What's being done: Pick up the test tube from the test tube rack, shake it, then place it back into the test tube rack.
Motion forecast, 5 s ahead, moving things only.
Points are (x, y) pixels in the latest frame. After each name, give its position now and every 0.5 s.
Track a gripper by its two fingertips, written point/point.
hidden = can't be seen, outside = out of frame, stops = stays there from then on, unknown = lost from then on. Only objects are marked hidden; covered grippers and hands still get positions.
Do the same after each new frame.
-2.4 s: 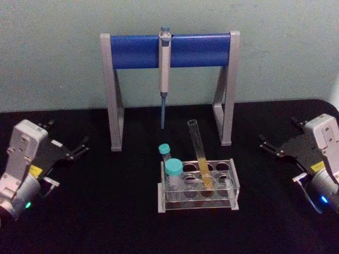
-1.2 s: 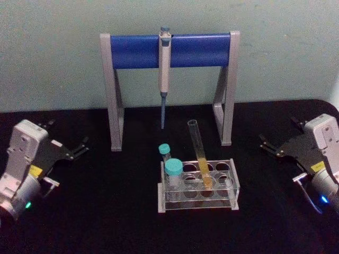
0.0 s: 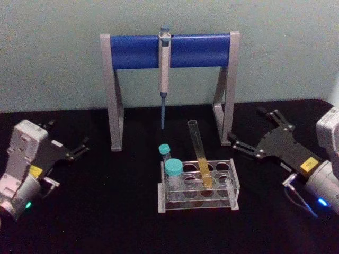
robot's right gripper: (231, 133)/(260, 109) (207, 144)/(231, 119) (193, 152)/(214, 127) (188, 147)/(209, 124) (187, 144)/(209, 122) (185, 142)/(206, 120) (185, 142)/(207, 120) (185, 142)/(206, 120) (192, 135)/(200, 126) (194, 133)/(199, 128) (193, 134)/(199, 129)

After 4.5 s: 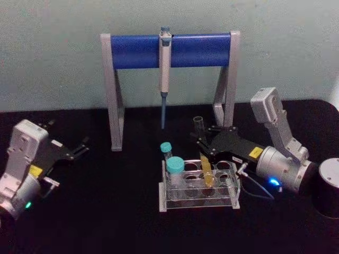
glass test tube with yellow liquid: (204, 152) (204, 152) (204, 145) (215, 114) (222, 106) (215, 111) (221, 125) (233, 118) (214, 110) (229, 121) (235, 106)
robot's right gripper: (194, 133)/(199, 128) (193, 134)/(199, 129) (196, 124)/(201, 119) (211, 92)/(217, 87) (219, 85)/(226, 80) (211, 90)/(218, 85) (214, 106)/(220, 100) (232, 97)/(239, 91) (205, 93)/(211, 87) (223, 98)/(228, 92) (232, 85)/(238, 79)

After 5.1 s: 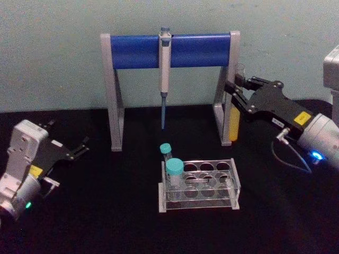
glass test tube with yellow liquid: (236, 103) (214, 108) (221, 123) (241, 112) (229, 103) (217, 112) (218, 123) (214, 133) (211, 137) (209, 139) (208, 143)
robot's right gripper: (230, 82)/(237, 77) (209, 86)/(216, 81) (216, 100)/(221, 94) (235, 91)/(241, 86) (222, 81)/(229, 76) (212, 88)/(218, 83) (215, 98)/(221, 92) (207, 115)/(212, 109) (205, 115)/(211, 110) (203, 119)/(209, 113) (202, 124)/(207, 119)

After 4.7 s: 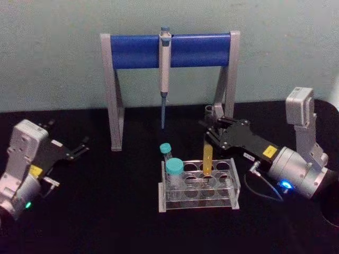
glass test tube with yellow liquid: (208, 141) (208, 145) (207, 150) (207, 153) (207, 155) (205, 154) stops
robot's right gripper: (202, 121)/(208, 116) (201, 126)/(207, 121) (200, 130)/(206, 124) (200, 135)/(205, 130) (200, 136)/(205, 131) (200, 137)/(205, 131) (197, 138)/(206, 129) (192, 144)/(211, 124) (193, 142)/(214, 120) (228, 89)/(260, 74) (257, 106)/(291, 98)

